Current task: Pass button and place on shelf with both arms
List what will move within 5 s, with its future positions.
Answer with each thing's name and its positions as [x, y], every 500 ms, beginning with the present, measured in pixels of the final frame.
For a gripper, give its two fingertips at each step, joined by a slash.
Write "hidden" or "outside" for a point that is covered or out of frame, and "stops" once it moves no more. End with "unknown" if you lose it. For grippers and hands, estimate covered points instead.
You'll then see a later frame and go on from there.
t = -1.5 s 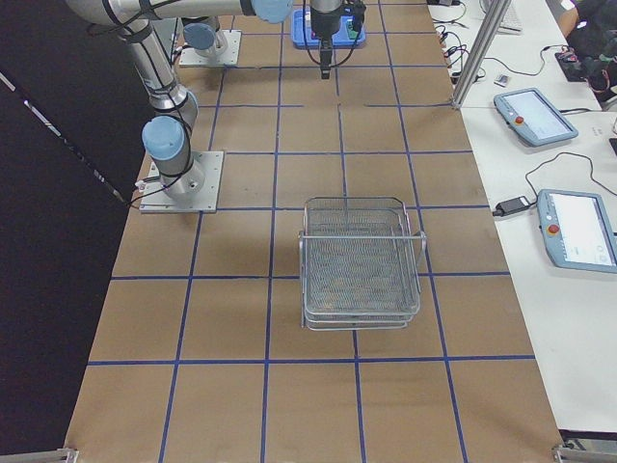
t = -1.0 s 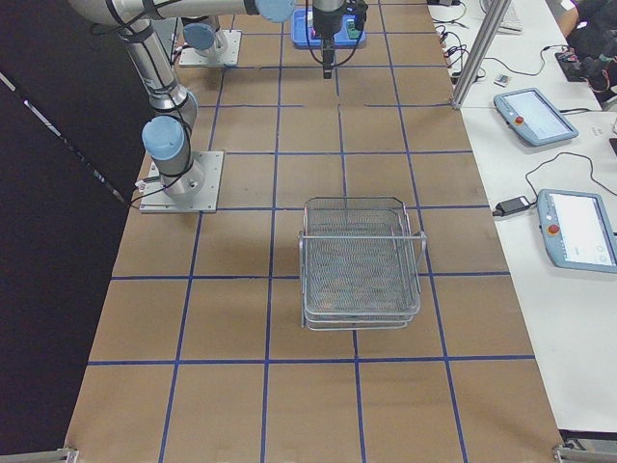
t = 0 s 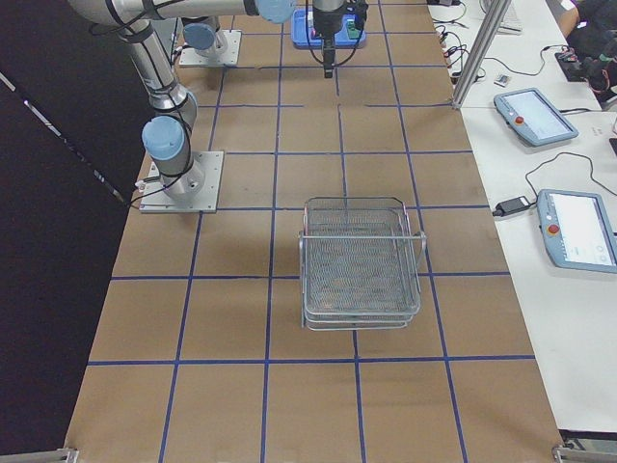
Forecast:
robot's left gripper: outside outside outside outside [323, 11]/[321, 21] [317, 23]/[316, 32] [313, 27]/[312, 36] [312, 26]/[311, 34] [312, 30]/[312, 33] [313, 23]/[313, 26] [322, 18]/[323, 16]

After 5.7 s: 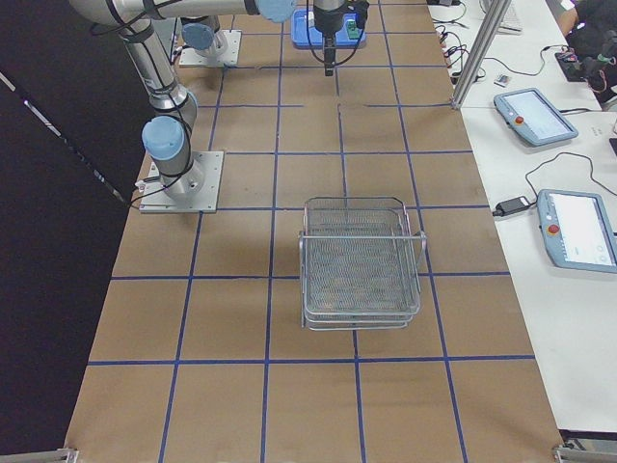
robot's left gripper: [319, 17]/[321, 8] [313, 14]/[315, 4] [317, 12]/[319, 2] [318, 10]/[319, 0] [318, 9]/outside [319, 8]/outside [320, 7]/outside [320, 5]/outside [323, 30]/[322, 25] [324, 44]/[320, 44] [324, 32]/[318, 35]
robot's right gripper: [329, 54]/[329, 75] [329, 55]/[329, 75] [329, 55]/[329, 76] [329, 55]/[329, 75] [329, 55]/[329, 75] [329, 55]/[329, 75] [335, 52]/[334, 73] [349, 51]/[343, 79] [361, 39]/[350, 70] [353, 15]/[345, 47] outside/[348, 32]

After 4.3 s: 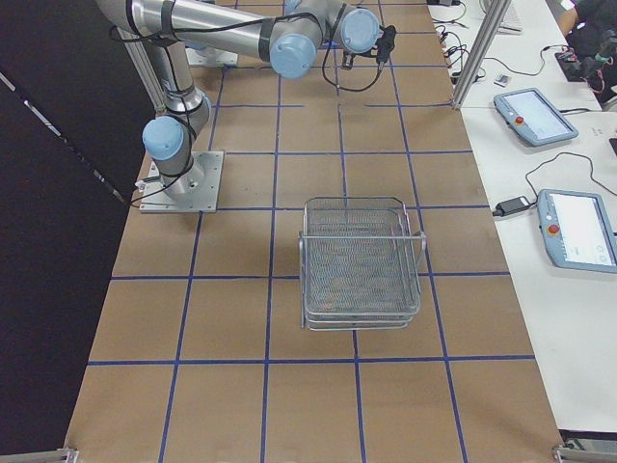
robot's left gripper: [325, 41]/[322, 39] [323, 38]/[318, 40] [325, 25]/[318, 29] [318, 15]/[311, 17] [307, 19]/[300, 21] [306, 15]/[298, 17] [306, 14]/[298, 16] stops
robot's right gripper: [357, 25]/[348, 57] [353, 1]/[346, 35] [350, 2]/[348, 36] [335, 14]/[341, 46] [331, 14]/[336, 46] [327, 31]/[325, 62] [325, 30]/[317, 59] [314, 15]/[307, 44] [315, 3]/[312, 32] outside/[312, 28] outside/[311, 26]

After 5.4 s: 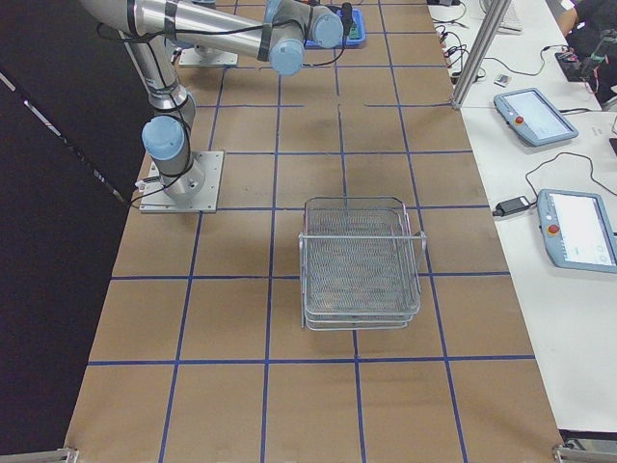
red-capped push button: hidden hidden hidden hidden hidden hidden hidden [328, 166] [329, 176] [331, 196] [334, 215]
robot's left gripper: [309, 11]/[301, 14] [310, 11]/[302, 13] [311, 11]/[302, 13] [315, 8]/[298, 13] [319, 1]/[295, 9] outside outside outside outside outside outside
robot's right gripper: [312, 1]/[311, 19] [312, 2]/[310, 18] [311, 4]/[311, 17] [311, 6]/[311, 17] [313, 6]/[312, 17] [319, 29]/[319, 40] [335, 68]/[336, 77] [334, 127]/[334, 134] [327, 179]/[325, 188] [335, 201]/[334, 210] [337, 206]/[332, 228]

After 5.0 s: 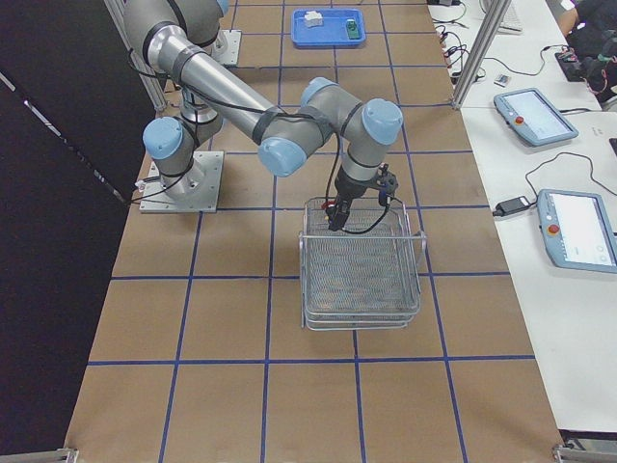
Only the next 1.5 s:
robot's right gripper: [337, 206]/[332, 228] [336, 171]/[331, 196] [341, 103]/[341, 126] [340, 62]/[339, 81]

